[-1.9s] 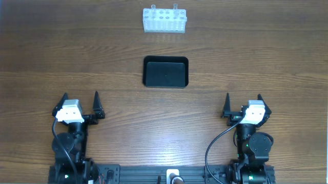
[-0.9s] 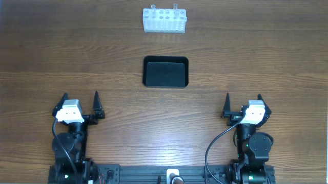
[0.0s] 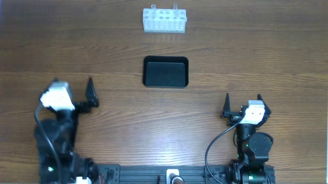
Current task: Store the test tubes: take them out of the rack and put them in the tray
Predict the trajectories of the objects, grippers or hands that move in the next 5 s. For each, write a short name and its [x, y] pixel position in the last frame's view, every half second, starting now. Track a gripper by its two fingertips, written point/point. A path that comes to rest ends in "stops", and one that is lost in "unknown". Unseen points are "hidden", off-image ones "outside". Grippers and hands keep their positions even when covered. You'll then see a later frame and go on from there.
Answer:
left gripper: [56, 78]/[91, 76] [75, 36]/[112, 35] [112, 10]/[142, 9] [135, 7]/[160, 7] [140, 10]/[164, 9] [149, 13]/[171, 13] [149, 13]/[165, 12] [150, 12]/[160, 12] [152, 12]/[157, 12] stops

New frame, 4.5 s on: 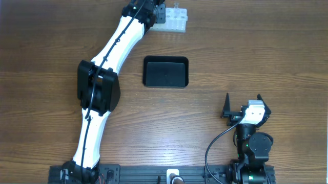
clear test tube: hidden hidden hidden hidden hidden hidden [152, 66] [153, 70] [154, 74] stops
left gripper: [153, 11]/[157, 11] [153, 11]/[157, 11] [153, 11]/[157, 11] [152, 10]/[157, 10] [151, 15]/[155, 15] [150, 32]/[154, 32] [149, 49]/[153, 49] [149, 60]/[154, 59] [150, 63]/[155, 63] [152, 56]/[161, 56] [155, 43]/[169, 43]

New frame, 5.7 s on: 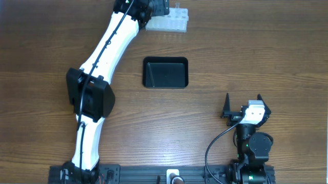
clear test tube: hidden hidden hidden hidden hidden hidden hidden [152, 57] [158, 70] [157, 73] [159, 75]
left gripper: [148, 8]/[166, 8] [152, 7]/[168, 7] [152, 7]/[161, 7] [153, 7]/[158, 7] [153, 7]/[158, 7] [151, 18]/[155, 18] [147, 32]/[152, 32] [148, 47]/[153, 46] [154, 59]/[159, 58] [154, 62]/[159, 62] [153, 63]/[161, 62]

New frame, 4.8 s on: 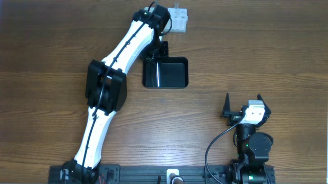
left gripper: [154, 63]/[160, 63] [151, 62]/[163, 61] [125, 56]/[145, 54] [84, 47]/[114, 43] [55, 55]/[89, 49] [53, 78]/[84, 74] [62, 88]/[93, 87] [66, 93]/[96, 90] stops
right gripper: [228, 93]/[259, 94] [228, 93]/[259, 94] [228, 93]/[259, 94] [228, 93]/[259, 94] [228, 93]/[259, 94] [228, 93]/[259, 94] [228, 93]/[259, 94] [228, 93]/[259, 94] [228, 93]/[259, 94] [228, 92]/[261, 93] [227, 76]/[260, 77]

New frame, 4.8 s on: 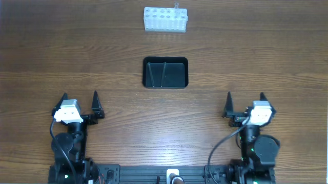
right gripper: [229, 91]/[262, 92] [223, 55]/[256, 55] [216, 18]/[250, 19] [196, 9]/[228, 9] [171, 7]/[201, 6] [164, 8]/[189, 7] [169, 10]/[185, 9] [173, 11]/[181, 11] [174, 11]/[179, 11] [173, 10]/[177, 10] [171, 27]/[176, 28]

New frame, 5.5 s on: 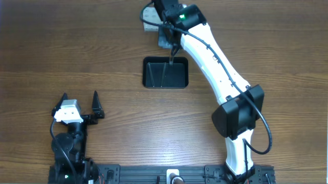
clear test tube: [172, 54] [169, 73] [169, 75] [170, 75] [169, 77] [171, 77] [174, 78] stops
right gripper: [170, 45]/[174, 45] [167, 63]/[171, 63] [166, 65]/[171, 65] [168, 66]/[172, 66] [165, 68]/[174, 68] [160, 64]/[180, 65] [159, 39]/[182, 40] [163, 15]/[186, 16] [167, 6]/[188, 5] [168, 6]/[184, 6] [170, 7]/[179, 6]

